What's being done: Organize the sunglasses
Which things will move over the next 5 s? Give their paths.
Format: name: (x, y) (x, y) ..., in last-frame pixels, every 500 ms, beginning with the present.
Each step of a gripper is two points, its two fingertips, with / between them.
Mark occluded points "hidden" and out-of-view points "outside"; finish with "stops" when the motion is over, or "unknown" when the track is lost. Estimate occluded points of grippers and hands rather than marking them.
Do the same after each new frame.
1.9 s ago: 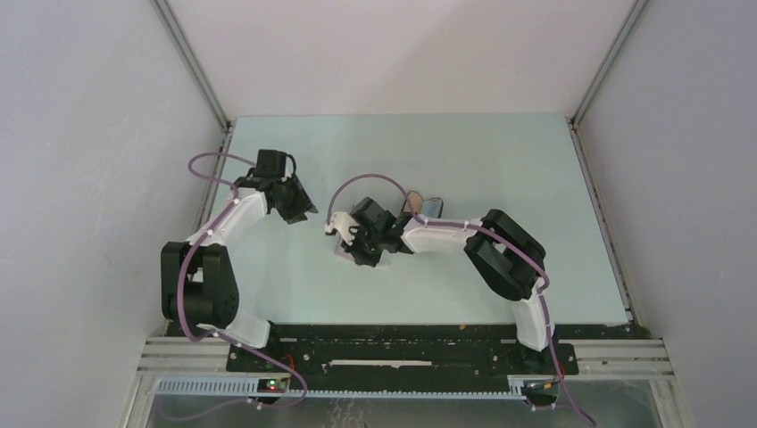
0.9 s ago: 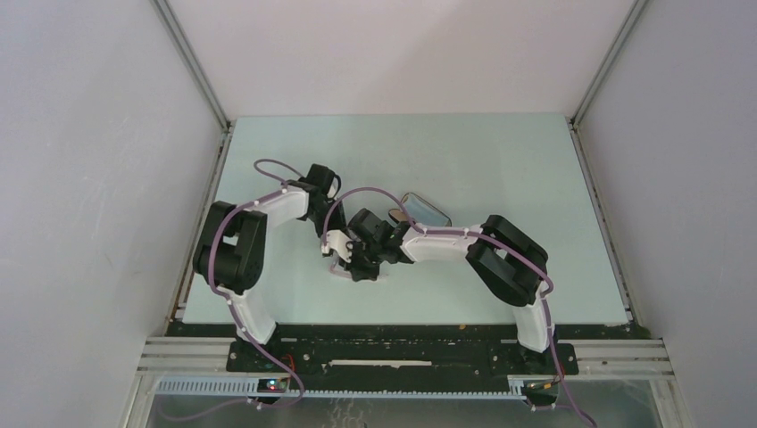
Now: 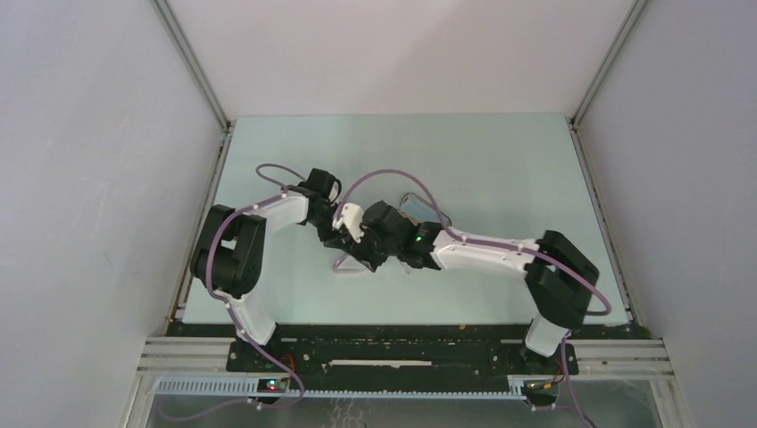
robot's left gripper: (346, 248)/(354, 245) (335, 235)/(343, 232) (337, 246)/(345, 243) (345, 247)/(352, 244) (347, 247)/(354, 244) (346, 247)/(354, 244) (333, 246)/(341, 243) (337, 253)/(345, 250) (352, 257)/(360, 255) (354, 258)/(361, 255) (343, 254)/(351, 252)
robot's right gripper: (358, 257)/(367, 240) (367, 269)/(376, 262) (367, 278)/(374, 274) (363, 262)/(370, 258) (358, 253)/(364, 250) (378, 242)/(389, 236) (385, 254)/(394, 249) (387, 256)/(387, 256) (376, 246)/(376, 246) (376, 251)/(380, 250) (371, 245)/(388, 241)

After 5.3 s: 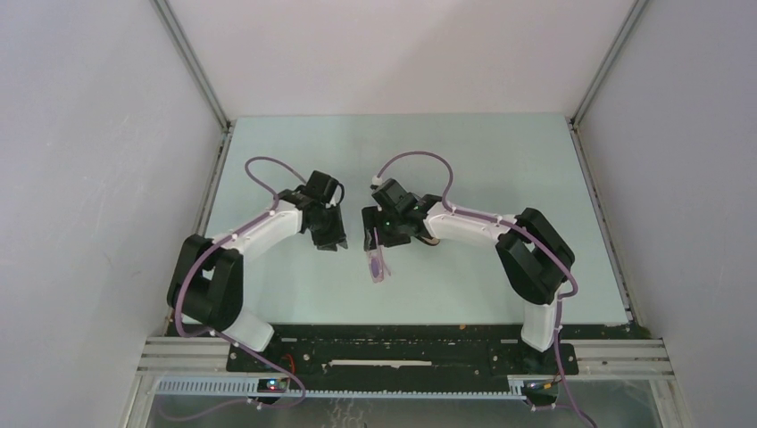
pink sunglasses with purple lenses: (375, 254) (375, 254) (375, 254) (391, 253) (438, 246) (452, 242) (460, 240) (468, 237) (456, 235) stops
robot's left gripper: (337, 248)/(345, 246) (329, 243)/(338, 240) (330, 243)/(338, 240) (333, 238)/(341, 236) (363, 198)/(371, 195) (385, 206)/(392, 203) (392, 240)/(399, 239) (402, 241)/(410, 240) (383, 221)/(391, 219) (393, 194)/(401, 192) (400, 191)/(407, 189)
robot's right gripper: (367, 247)/(387, 244) (367, 254)/(383, 252) (369, 254)/(377, 253) (378, 252)/(384, 251) (432, 240)/(437, 241) (468, 234)/(473, 236) (476, 232)/(480, 234) (467, 232)/(472, 234) (449, 228)/(454, 230) stops

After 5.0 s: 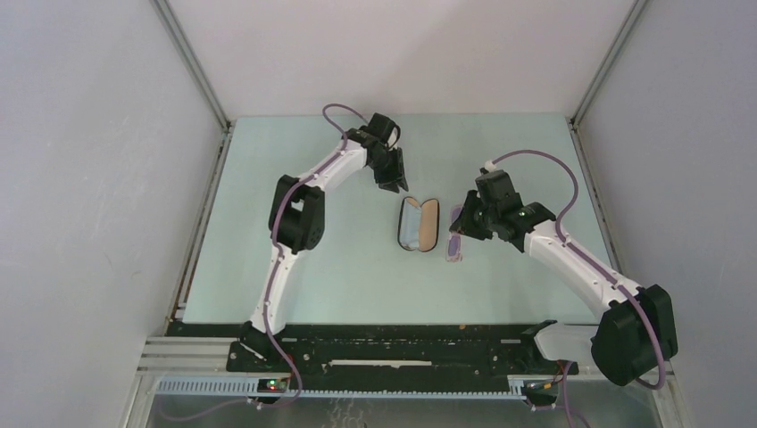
pink sunglasses with purple lenses: (455, 234) (455, 234) (467, 233) (478, 235) (482, 237) (488, 241) (493, 247) (494, 254) stops
robot's left gripper: (400, 192)/(407, 190) (394, 238)/(401, 237) (399, 194)/(412, 197) (421, 188)/(432, 197) (433, 194)/(444, 204) (439, 195)/(441, 212) (437, 205)/(433, 226) (437, 209)/(430, 229) (439, 208)/(433, 226) stops
robot's right gripper: (454, 229)/(458, 230) (454, 229)/(459, 231) (469, 226)/(474, 227) (478, 228)/(482, 230) (483, 230)/(488, 232) (485, 233)/(490, 235) (495, 245)/(499, 248) stops

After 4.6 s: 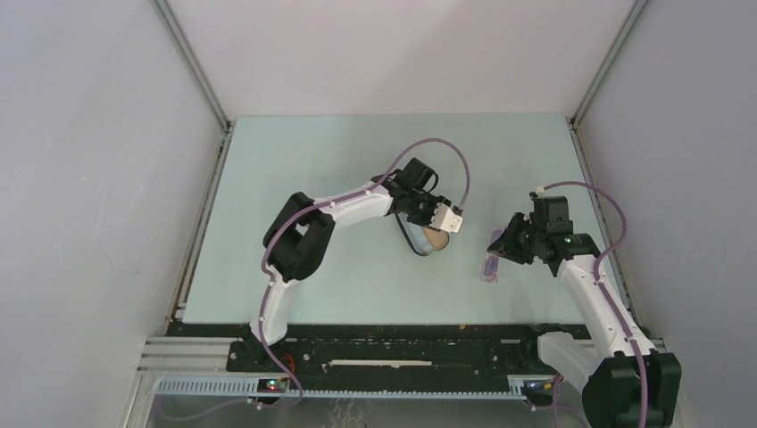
pink sunglasses with purple lenses: (493, 255) (493, 255) (493, 255) (493, 254) (489, 250) (476, 244) (460, 238) (459, 238) (459, 237) (420, 231) (410, 228)
black glasses case with tan and blue lining: (422, 227) (421, 229) (426, 232) (428, 229) (420, 211) (402, 208) (383, 222) (384, 234) stops
robot's left gripper: (438, 212)/(433, 223) (437, 214)/(434, 222) (433, 219)/(433, 219) (430, 216)/(430, 216) (409, 194)/(409, 194) (372, 195)/(372, 195) (362, 221)/(362, 221) (363, 231)/(386, 233) (361, 211)/(392, 210) (349, 222)/(372, 220) (362, 232)/(378, 232)
robot's right gripper: (492, 249)/(496, 251) (492, 249)/(496, 251) (492, 249)/(497, 251) (492, 249)/(496, 251) (488, 242)/(492, 245) (480, 234)/(484, 237) (458, 233)/(461, 235) (458, 232)/(462, 234) (457, 231)/(461, 233) (417, 226)/(422, 229) (403, 219)/(406, 222)

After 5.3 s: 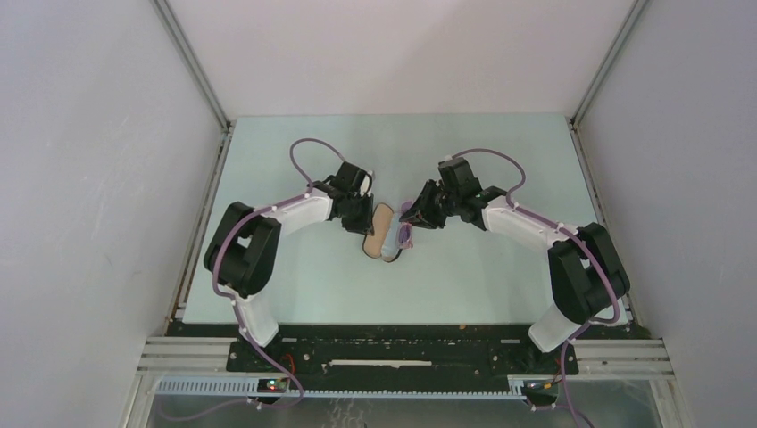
robot's right gripper: (403, 220)/(407, 222) (405, 221)/(408, 223) (409, 226)/(413, 228) (400, 230)/(405, 232) (393, 228)/(397, 229) (390, 229)/(394, 231) (391, 232)/(395, 233) (394, 235)/(398, 236) stops

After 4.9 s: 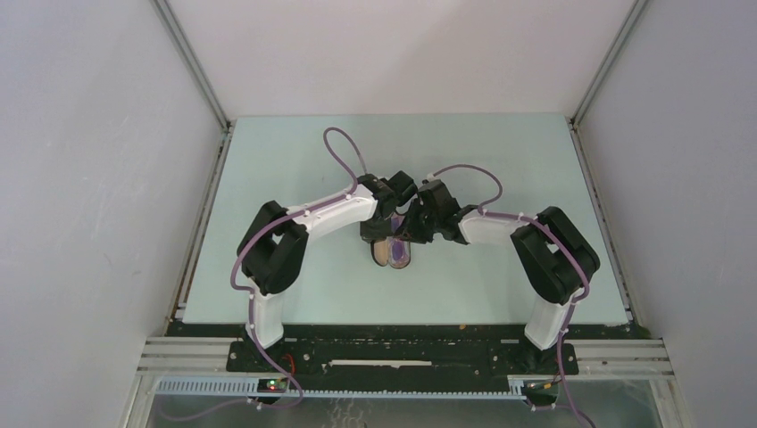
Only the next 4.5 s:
robot's left gripper: (370, 240)/(372, 240) (370, 240)/(371, 240) (371, 240)/(372, 241) (369, 241)/(370, 241) (368, 241)/(369, 241) (368, 241)/(369, 241) (373, 233)/(379, 233) (371, 229)/(388, 229) (359, 222)/(366, 220) (373, 221)/(376, 219)
robot's right gripper: (396, 235)/(401, 237) (396, 235)/(403, 238) (398, 232)/(407, 236) (413, 240)/(423, 245) (405, 230)/(413, 235) (404, 234)/(407, 237) stops

